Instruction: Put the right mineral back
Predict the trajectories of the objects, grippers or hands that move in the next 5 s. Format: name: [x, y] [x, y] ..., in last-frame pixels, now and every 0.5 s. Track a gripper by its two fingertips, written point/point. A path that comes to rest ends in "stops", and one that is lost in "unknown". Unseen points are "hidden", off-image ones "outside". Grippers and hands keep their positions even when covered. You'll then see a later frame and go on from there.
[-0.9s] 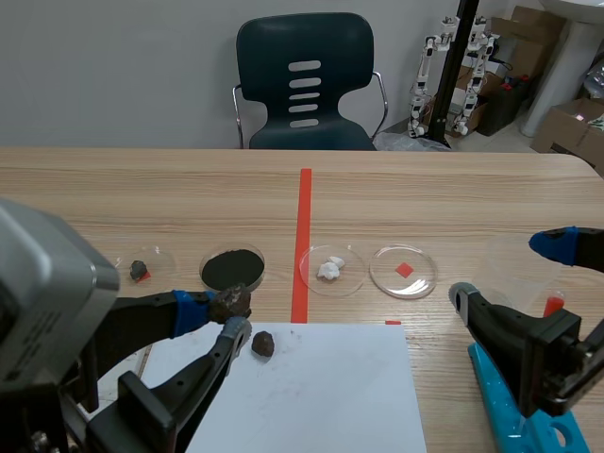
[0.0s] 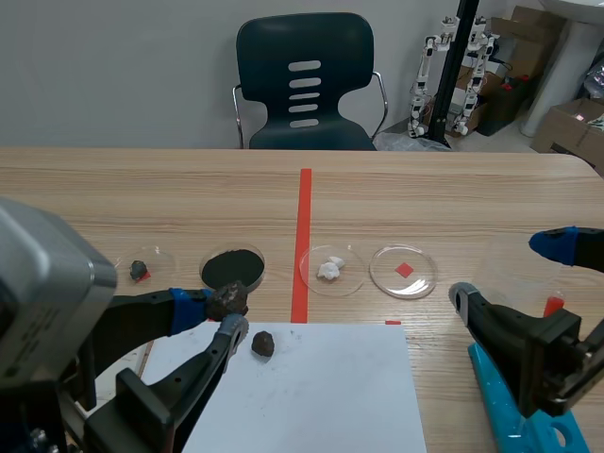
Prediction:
dark brown mineral rock: [226, 300] [199, 274] [261, 290] [377, 324] hidden hidden hidden [361, 346] stops
robot's left gripper: [213, 310]/[228, 321] [182, 281]/[195, 294] [248, 295]/[255, 306] [367, 329]/[374, 340] [376, 309]/[386, 315] [356, 335]/[365, 340] [357, 343]/[367, 348] [336, 331]/[390, 359] [324, 324]/[388, 357] [326, 309]/[394, 346] [324, 312]/[392, 349]

